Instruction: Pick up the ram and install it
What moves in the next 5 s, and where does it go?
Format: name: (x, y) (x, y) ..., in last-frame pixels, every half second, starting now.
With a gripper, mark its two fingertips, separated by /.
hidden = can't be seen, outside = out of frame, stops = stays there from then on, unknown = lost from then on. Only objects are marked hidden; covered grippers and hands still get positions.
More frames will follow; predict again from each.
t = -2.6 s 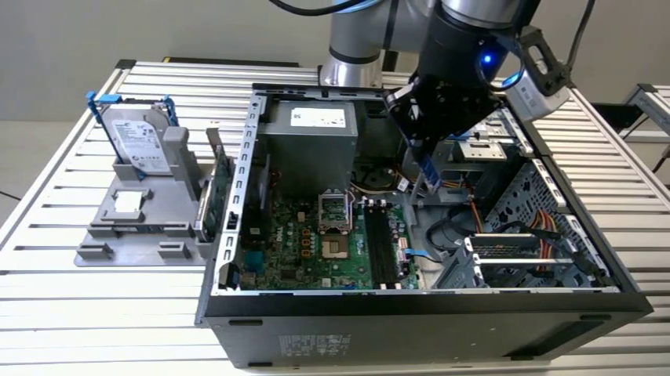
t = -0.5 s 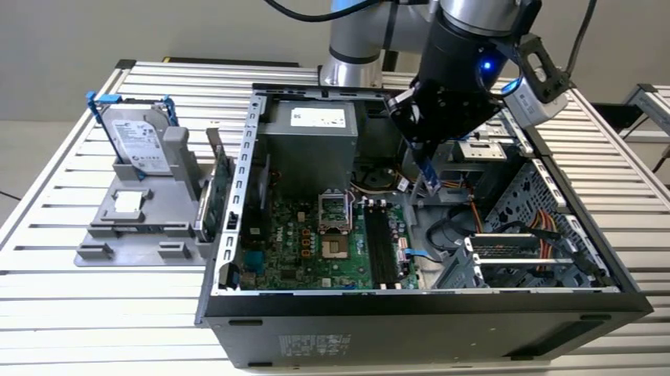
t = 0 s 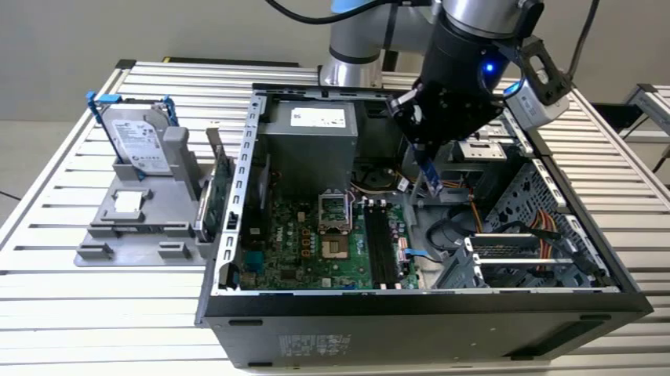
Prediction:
RAM stick: (420, 154) (421, 154) (421, 156) (421, 157) (420, 158) (420, 159) (419, 161) (418, 163) (417, 166) stops
black robot gripper: (420, 161)/(426, 159) (421, 162)/(427, 160) (421, 163)/(427, 161) (420, 165)/(426, 163) (419, 166)/(426, 164) (419, 168)/(425, 165) (418, 170)/(424, 168) (416, 172)/(423, 170) (415, 174)/(421, 173) stops

